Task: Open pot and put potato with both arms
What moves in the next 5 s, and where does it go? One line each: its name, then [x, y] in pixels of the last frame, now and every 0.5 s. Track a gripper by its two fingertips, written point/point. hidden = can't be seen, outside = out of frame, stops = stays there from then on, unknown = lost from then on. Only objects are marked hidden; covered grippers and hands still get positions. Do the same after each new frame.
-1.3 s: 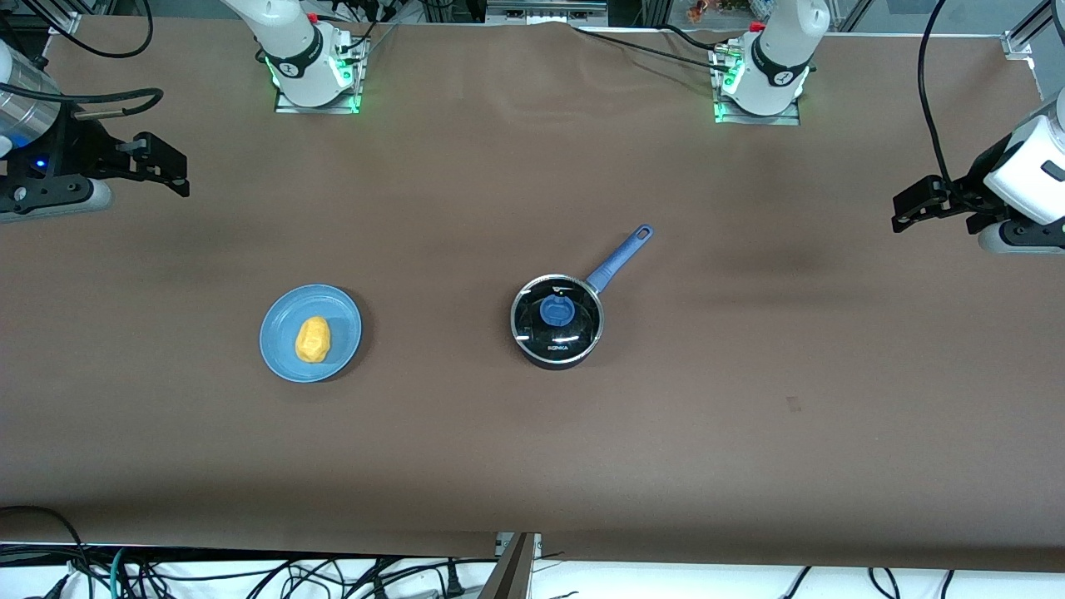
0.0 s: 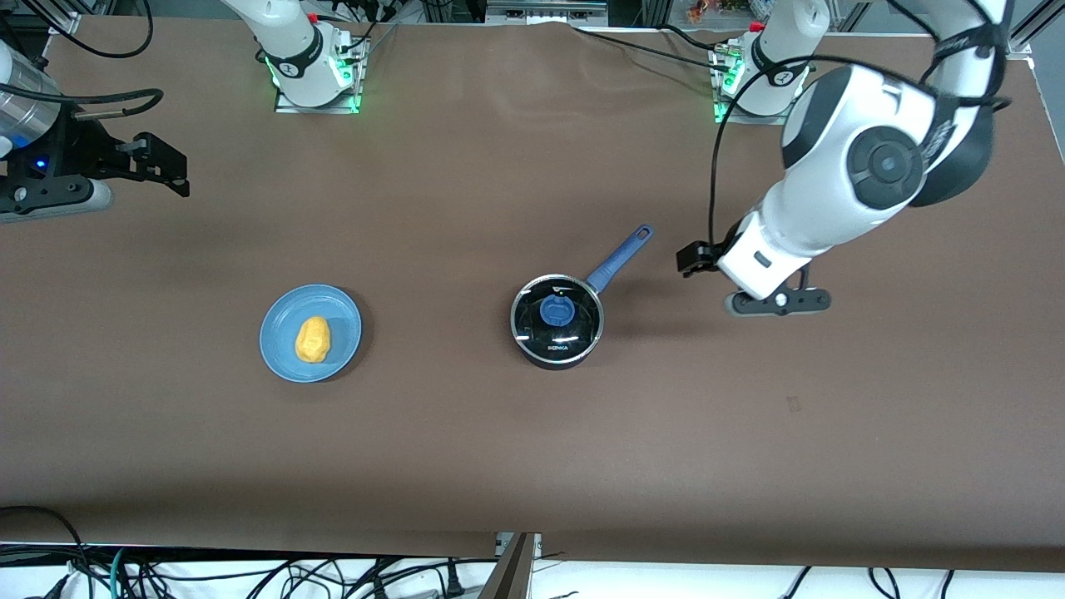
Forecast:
glass lid with blue knob: [556, 318] [556, 318] [556, 318] [556, 318] [556, 318] [556, 318] [557, 319] [592, 341] [691, 363] [770, 364] [808, 354]
yellow potato: [313, 339] [313, 339] [313, 339] [313, 339] [313, 339] [313, 339] [313, 339] [313, 339] [313, 339] [323, 336] [341, 331]
robot's left gripper: [686, 271]/[742, 269] [578, 285]/[627, 282] [528, 283]/[577, 281] [525, 294]/[572, 294] [528, 299]/[575, 300] [530, 305]/[576, 305] [540, 308]/[568, 308] [560, 324]/[587, 324] [679, 358]/[707, 359] [784, 359]/[808, 363] [819, 344]/[843, 348]
robot's right gripper: [111, 200]/[182, 191] [111, 200]/[182, 191] [111, 200]/[182, 191] [111, 200]/[182, 191] [111, 200]/[182, 191] [111, 200]/[183, 191] [137, 235]/[203, 226] [198, 293]/[253, 285] [268, 337]/[315, 330] [286, 343]/[331, 337] [298, 344]/[328, 341]

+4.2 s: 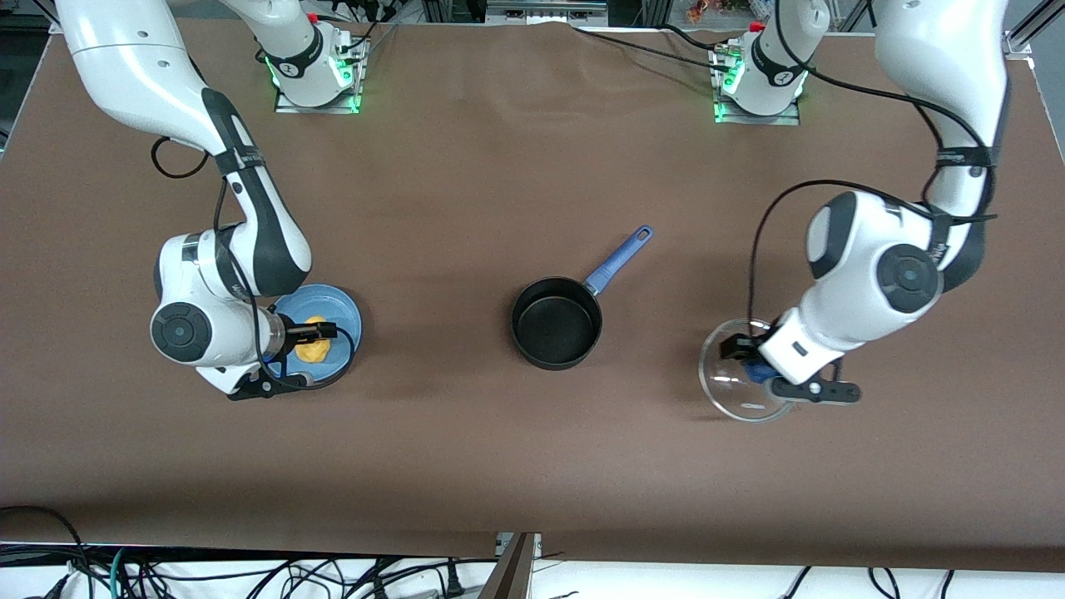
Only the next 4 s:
glass lid with blue knob: [749, 369] [787, 360] [825, 350] [839, 346] stops
yellow potato: [313, 339] [331, 334] [349, 328] [440, 302] [534, 308] [567, 335] [560, 324] [549, 318] [544, 324]
robot's left gripper: [739, 362]/[765, 364] [805, 350]/[828, 354] [828, 337]/[851, 342] [836, 332]/[880, 341] [890, 299]/[943, 304] [936, 233]/[1003, 231] [915, 223]/[981, 220] [911, 228]/[976, 225] [908, 230]/[972, 228]
robot's right gripper: [279, 341]/[326, 334] [291, 344]/[330, 339] [307, 341]/[338, 339] [425, 299]/[456, 307] [527, 306]/[556, 316] [518, 308]/[560, 323] [413, 316]/[459, 331] [227, 267]/[278, 273] [117, 181]/[180, 184]

